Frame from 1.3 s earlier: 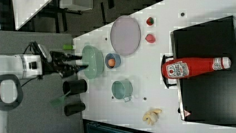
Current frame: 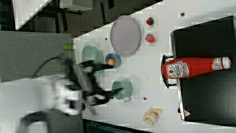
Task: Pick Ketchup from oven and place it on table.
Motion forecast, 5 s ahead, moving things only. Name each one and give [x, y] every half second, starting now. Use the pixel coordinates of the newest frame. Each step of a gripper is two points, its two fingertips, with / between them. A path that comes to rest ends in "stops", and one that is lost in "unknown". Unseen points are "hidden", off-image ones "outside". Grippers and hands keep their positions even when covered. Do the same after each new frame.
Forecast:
red plush ketchup bottle: [194, 67] [194, 67] [194, 68] [195, 68] [196, 68] [177, 65] [124, 59] [84, 62] [99, 67] [129, 73] [145, 74]
black robot gripper: [114, 66]/[123, 89] [135, 63]/[142, 86] [157, 59]/[161, 82] [178, 55]/[180, 79] [180, 56]/[182, 77] [163, 54]/[166, 74] [115, 50]/[121, 70] [77, 60]/[84, 71] [92, 66]/[99, 76] [121, 72]/[128, 81] [137, 72]/[143, 81]

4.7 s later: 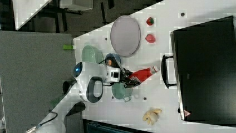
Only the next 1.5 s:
red plush ketchup bottle: [142, 75] [146, 74] stops
black robot gripper: [134, 74]/[140, 83] [131, 69]/[137, 79] [112, 61]/[120, 72] [96, 53]/[104, 66]

